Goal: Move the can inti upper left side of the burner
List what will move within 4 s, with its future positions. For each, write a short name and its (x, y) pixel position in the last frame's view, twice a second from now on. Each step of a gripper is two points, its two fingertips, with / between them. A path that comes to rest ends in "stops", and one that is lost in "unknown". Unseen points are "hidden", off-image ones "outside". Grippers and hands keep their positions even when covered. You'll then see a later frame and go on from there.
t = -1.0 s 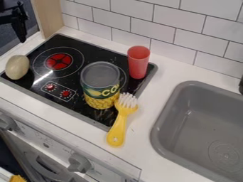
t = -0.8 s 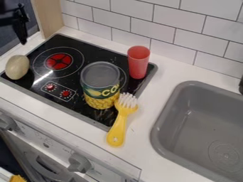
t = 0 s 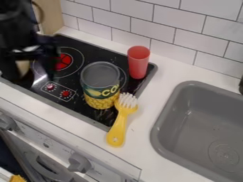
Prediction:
corn can: (101, 85) (101, 85) (101, 85) (101, 83) (106, 71) (96, 60) (83, 49) (60, 40) (48, 36)
black robot gripper: (12, 82)/(52, 80) (56, 108)/(95, 110) (84, 122)/(121, 123) (91, 107)/(128, 104) (95, 90)/(129, 90) (84, 75)/(115, 72) (73, 62)/(102, 56) (54, 51)/(80, 44) (42, 48)/(67, 41)

